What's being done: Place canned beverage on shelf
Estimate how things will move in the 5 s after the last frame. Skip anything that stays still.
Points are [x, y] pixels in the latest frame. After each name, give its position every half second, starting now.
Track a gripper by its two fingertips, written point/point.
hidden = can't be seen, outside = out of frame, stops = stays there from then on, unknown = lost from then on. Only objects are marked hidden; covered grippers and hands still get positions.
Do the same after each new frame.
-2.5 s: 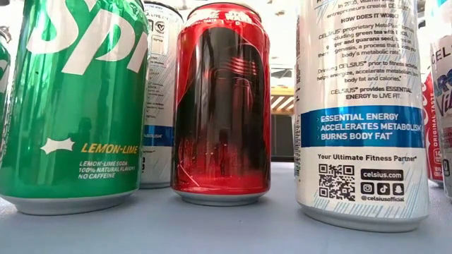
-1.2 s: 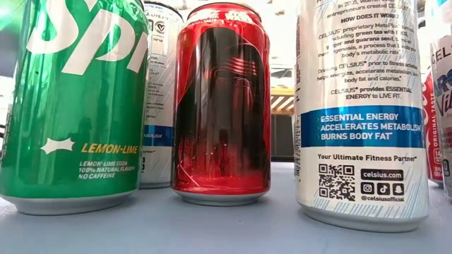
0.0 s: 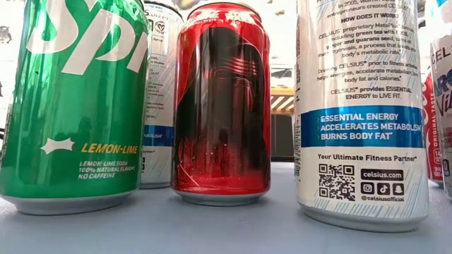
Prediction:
robot's left gripper: outside outside [211, 39]/[209, 30] [202, 54]/[199, 48] [208, 52]/[205, 44] [214, 48]/[211, 41] [214, 45]/[211, 38] [203, 16]/[201, 10] [191, 5]/outside stops
robot's right gripper: outside outside/[290, 1] [274, 3]/[273, 23] [276, 14]/[274, 29] [276, 19]/[276, 33] [276, 19]/[276, 33] [269, 13]/[269, 27] [227, 1]/[227, 14] [206, 23]/[207, 35] [205, 41]/[206, 51] [207, 48]/[208, 57]

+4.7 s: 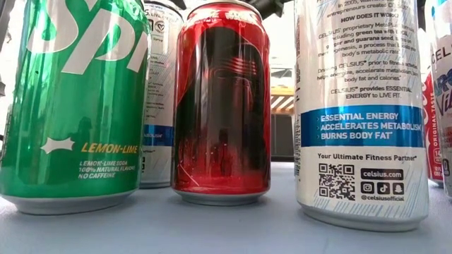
robot's right gripper: [204, 44]/[206, 55] [208, 50]/[209, 58] [216, 53]/[216, 58] [241, 48]/[242, 53] [287, 32]/[288, 37] [304, 54]/[307, 57] [307, 54]/[310, 57] [306, 61]/[308, 64] [305, 59]/[309, 64] [305, 58]/[308, 64] [307, 61]/[310, 65]

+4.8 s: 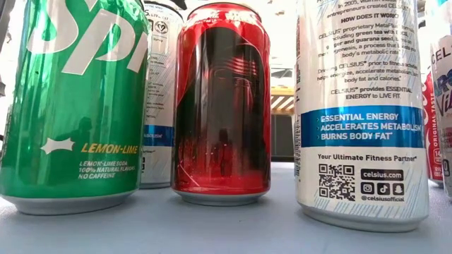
robot's left gripper: [188, 6]/outside [188, 7]/outside [188, 7]/outside [188, 7]/outside [188, 7]/outside outside outside outside outside outside outside
robot's right gripper: [308, 61]/[311, 66] [307, 61]/[310, 65] [307, 55]/[311, 61] [312, 40]/[317, 45] [336, 58]/[341, 63] outside/[348, 9] outside outside outside outside outside

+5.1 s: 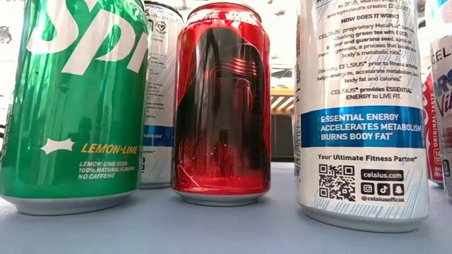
green Sprite can: [76, 99] [76, 99] [76, 99] [76, 99] [75, 98] [75, 98] [100, 70] [164, 0] [237, 0] [242, 0] hidden
robot's left gripper: outside [119, 26]/outside [143, 32]/outside [131, 36]/outside [123, 52]/outside [120, 51]/outside outside outside outside [248, 2]/outside [237, 35]/[231, 24]

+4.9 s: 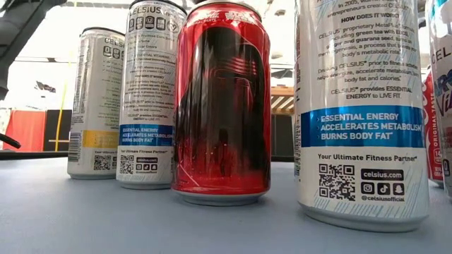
robot's left gripper: [239, 33]/[234, 21] [231, 39]/[225, 27] [226, 43]/[220, 32] [226, 49]/[220, 38] [224, 56]/[219, 47] [223, 55]/[218, 48] [219, 37]/[215, 30] [204, 11]/outside [198, 10]/outside stops
robot's right gripper: outside outside outside outside outside [303, 0]/[309, 12] [268, 9]/[273, 19] [228, 26]/[233, 37] [214, 43]/[219, 52] [219, 51]/[222, 59] [219, 57]/[222, 63]

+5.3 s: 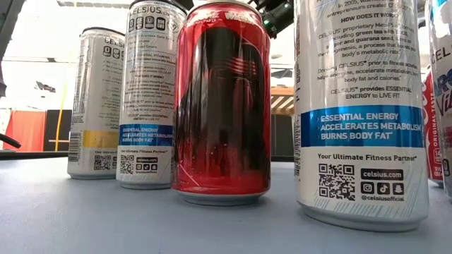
robot's left gripper: [198, 10]/outside [199, 11]/outside [202, 9]/outside [203, 8]/outside [208, 4]/outside stops
robot's right gripper: [223, 55]/[227, 61] [274, 19]/[278, 26] [313, 26]/[319, 34] [324, 33]/[329, 39] [325, 39]/[328, 45] [322, 45]/[324, 51] [321, 50]/[323, 55] [318, 53]/[320, 58] [322, 53]/[324, 58] [321, 54]/[324, 61] [322, 55]/[326, 65]

